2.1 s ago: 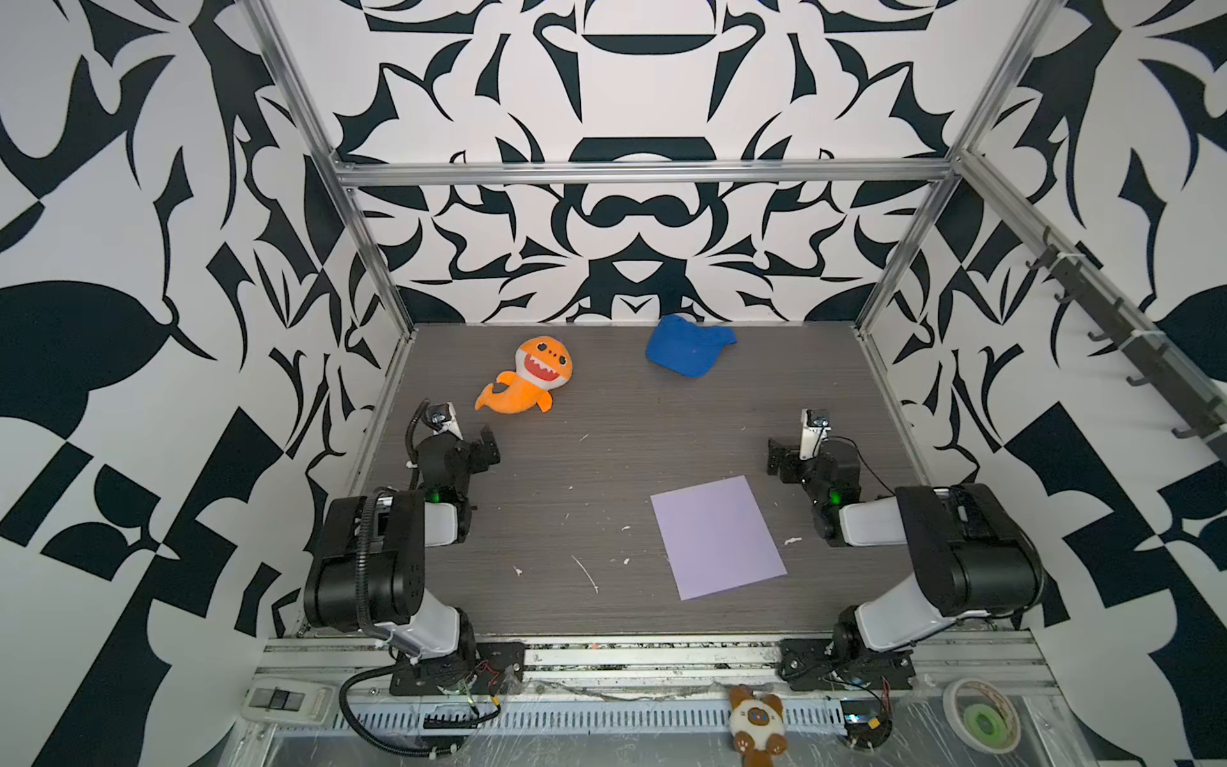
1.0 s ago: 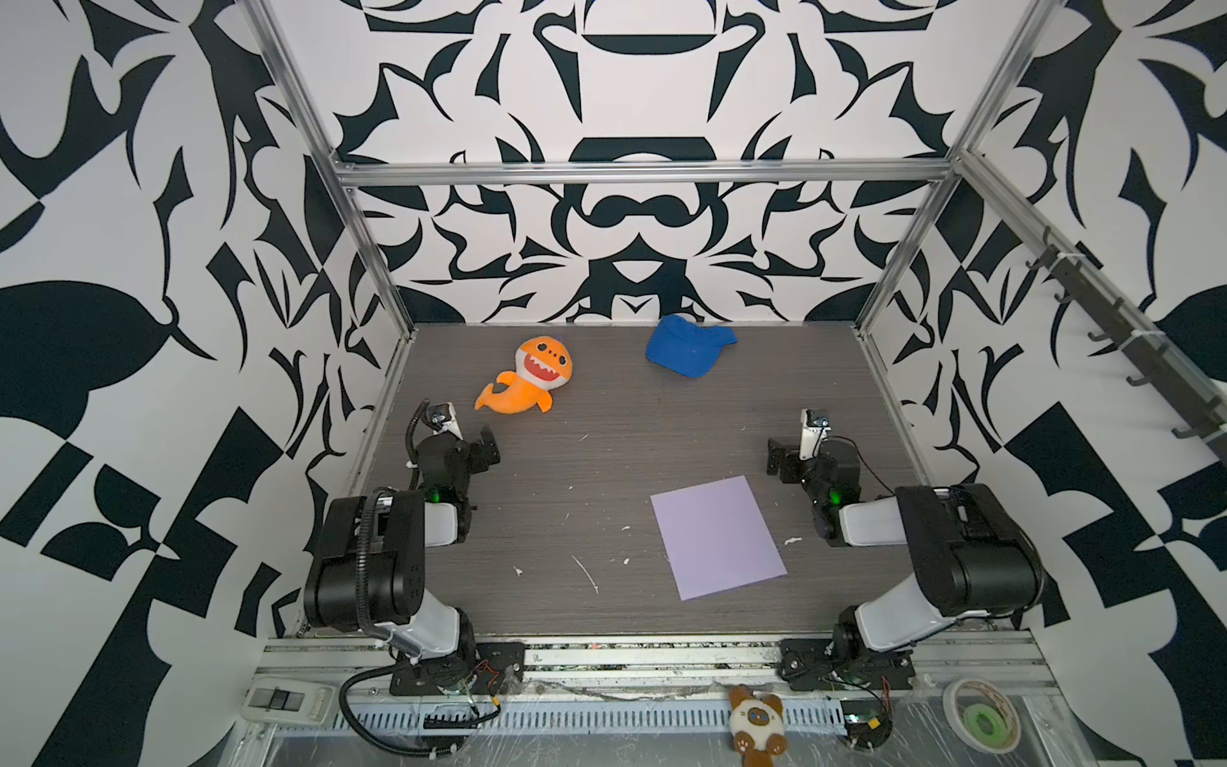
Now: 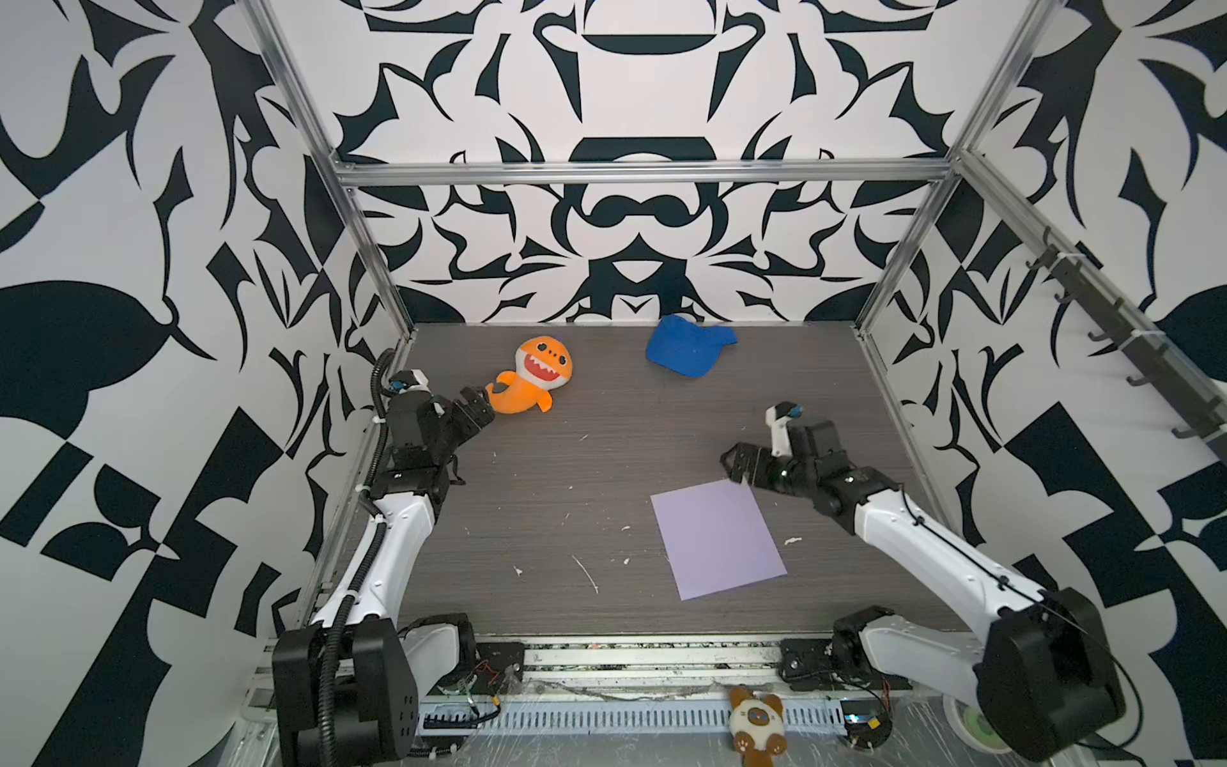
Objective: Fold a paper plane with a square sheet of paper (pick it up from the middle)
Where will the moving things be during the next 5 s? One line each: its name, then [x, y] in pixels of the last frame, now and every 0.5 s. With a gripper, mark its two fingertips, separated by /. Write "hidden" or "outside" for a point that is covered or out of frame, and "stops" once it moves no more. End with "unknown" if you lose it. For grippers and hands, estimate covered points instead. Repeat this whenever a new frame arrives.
purple square paper: [715, 535] [715, 535] [704, 525] [638, 489] stops
robot's left gripper: [446, 417]/[484, 390] [462, 425]/[497, 398] [465, 430]/[499, 403] [481, 444]/[514, 414] [568, 467]/[609, 445] [606, 485]/[651, 473] [609, 487]/[653, 477] [610, 489]/[652, 479] [609, 490]/[648, 481] stops
robot's right gripper: [723, 458]/[764, 468] [691, 538]/[728, 546] [673, 533]/[709, 542] [608, 491]/[639, 499] [672, 437]/[708, 447] [717, 442]/[761, 447] stops

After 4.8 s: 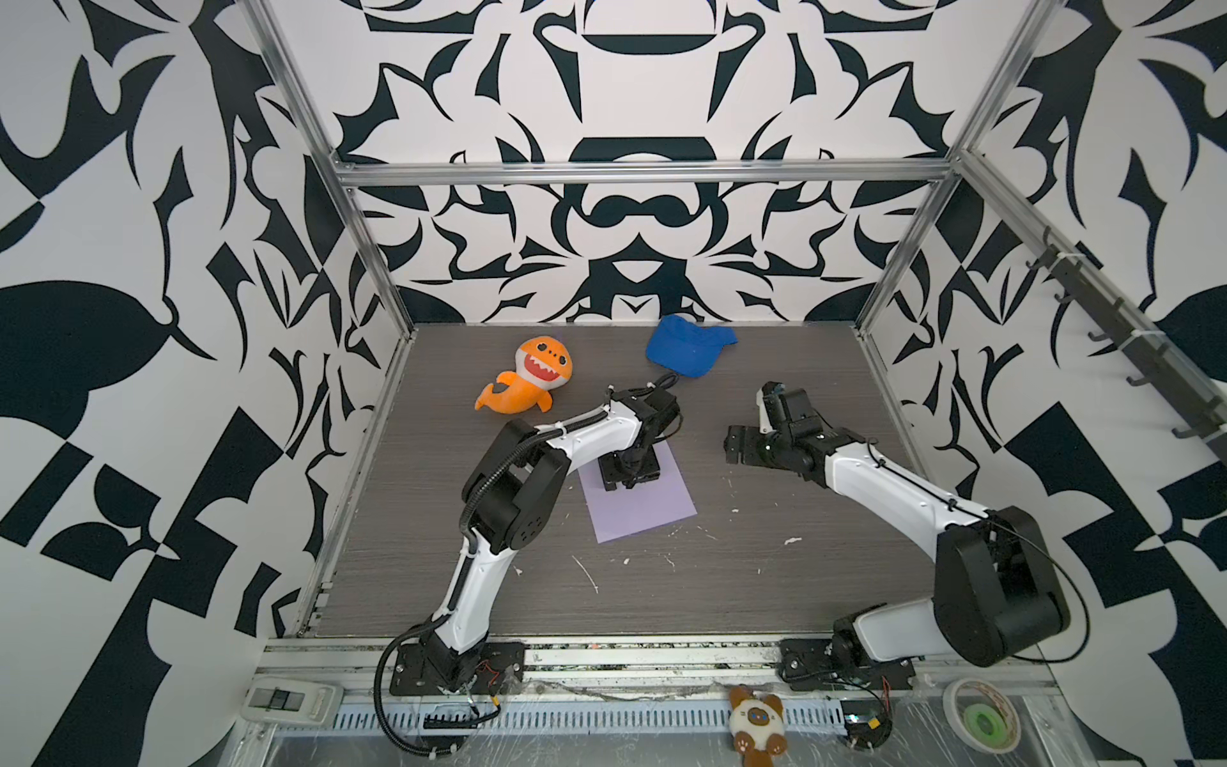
purple square paper: [635, 487] [635, 487] [637, 485] [635, 483] [630, 483] [631, 480] [651, 466] [658, 471] [655, 479] stops
robot's left gripper: [614, 490]/[640, 484] [612, 486]/[639, 480] [607, 487]/[637, 475] [608, 486]/[640, 472] [608, 486]/[641, 472] [611, 483]/[632, 474] [636, 455]/[647, 450] [647, 470]/[657, 463] [634, 480]/[646, 471] [614, 482]/[640, 468] [617, 482]/[637, 471]
robot's right gripper: [725, 444]/[769, 449] [702, 457]/[733, 463] [667, 477]/[681, 480] [664, 479]/[677, 481] [656, 479]/[668, 481] [650, 484]/[661, 486] [693, 437]/[707, 441] [685, 461]/[698, 466] [662, 485]/[672, 488] [658, 485]/[667, 489] [652, 481]/[661, 485]

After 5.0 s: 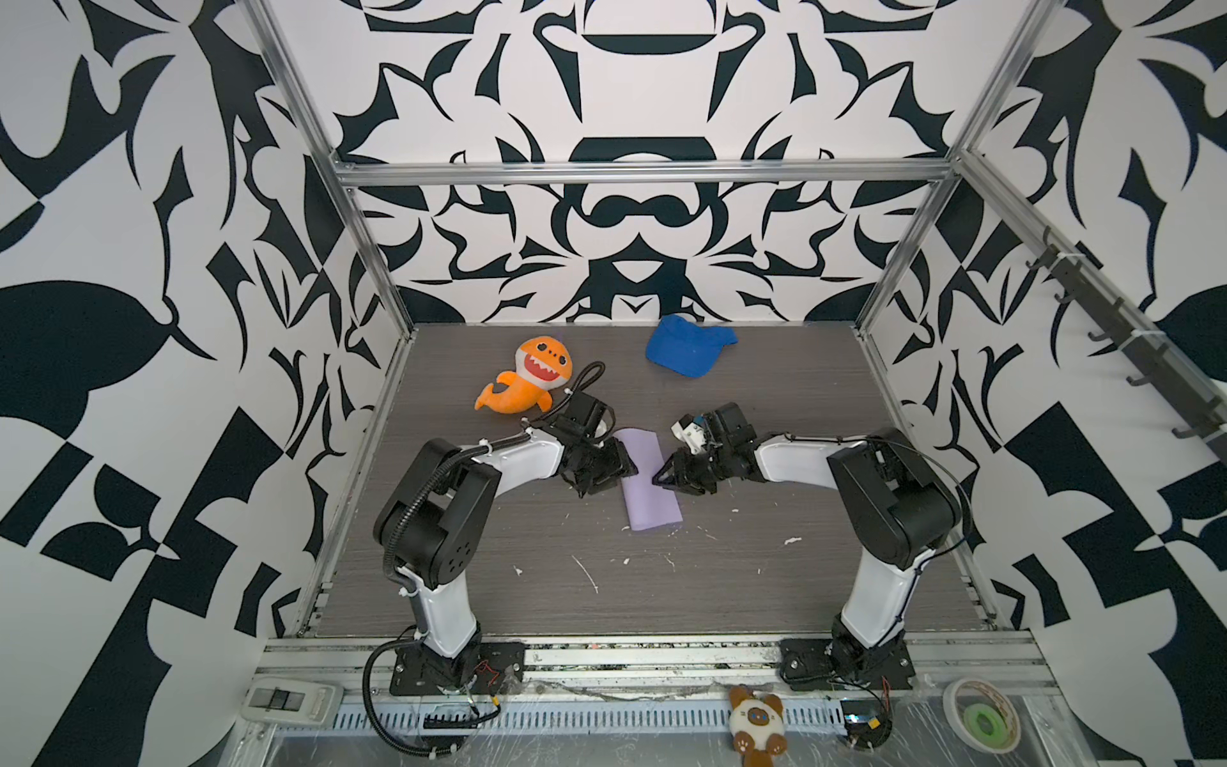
robot's left gripper: [617, 482]/[637, 471] [608, 483]/[621, 477] stops

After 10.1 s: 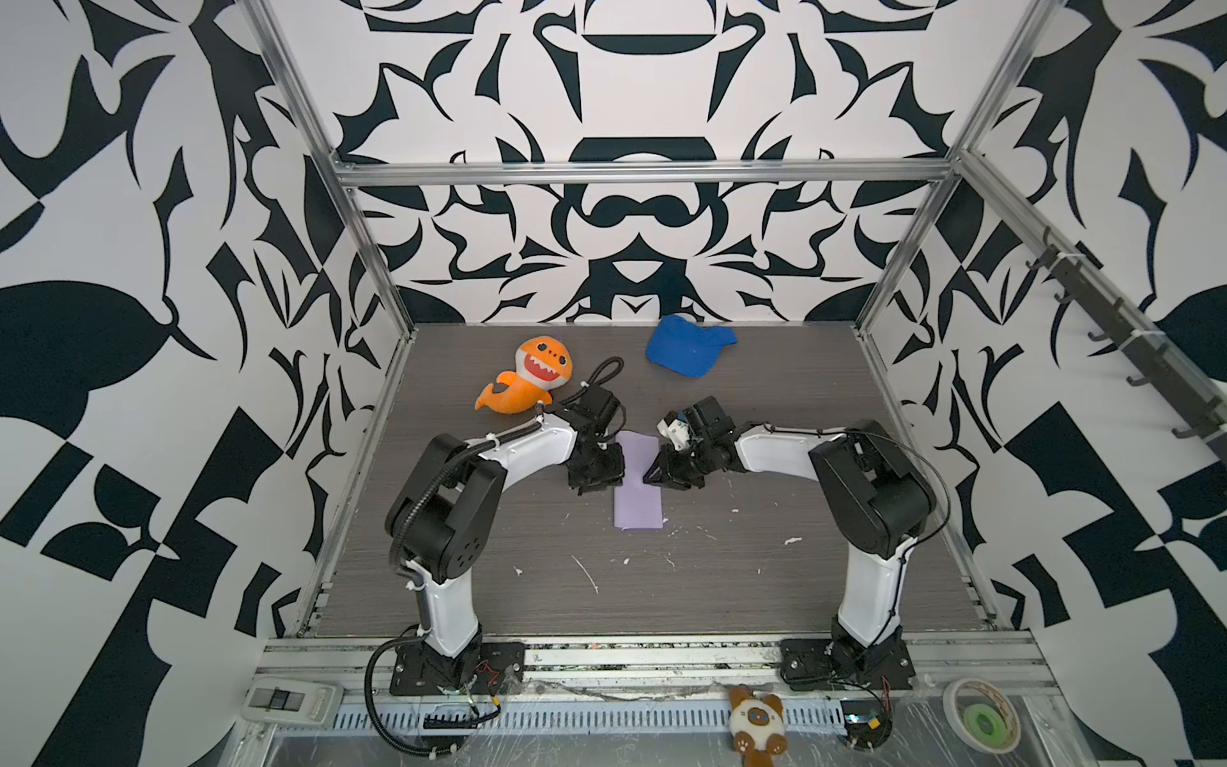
robot's left gripper: [606, 485]/[621, 482] [632, 466]/[637, 464] [616, 487]/[621, 485] [610, 469]/[616, 468] [617, 470]/[623, 469] [604, 466]/[610, 465] [622, 456]/[627, 454] [612, 452]/[617, 451] [605, 458]/[610, 456] [618, 504]/[623, 501] [604, 514]/[610, 512]

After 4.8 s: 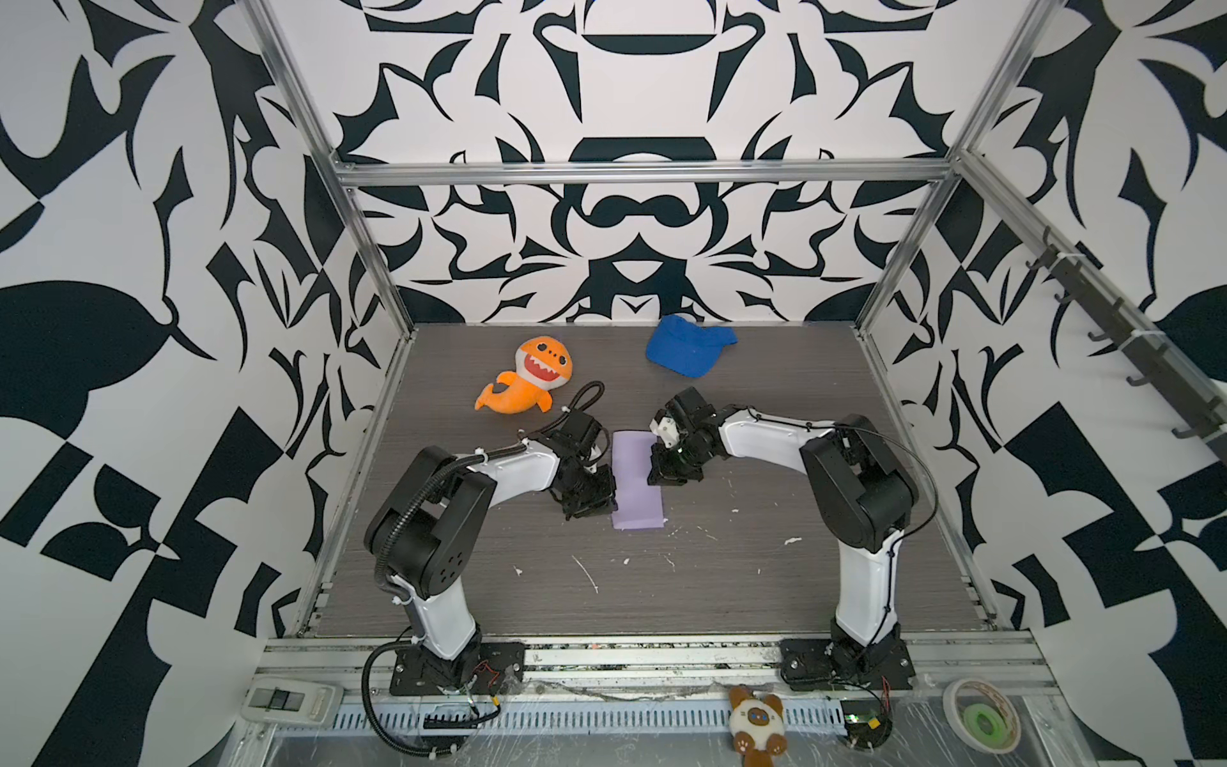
robot's left gripper: [611, 511]/[616, 509] [619, 515]/[624, 513] [602, 528]/[608, 526] [603, 467]/[611, 463] [613, 470]/[618, 468] stops
robot's right gripper: [651, 483]/[653, 483] [651, 483]/[653, 483] [651, 483]/[652, 483] [643, 468]/[644, 467] [641, 465]/[642, 465] [639, 452]/[644, 451] [622, 493]/[623, 493] [617, 490]/[617, 490] [624, 503]/[624, 503] [639, 525]/[639, 525] [621, 497]/[622, 497]

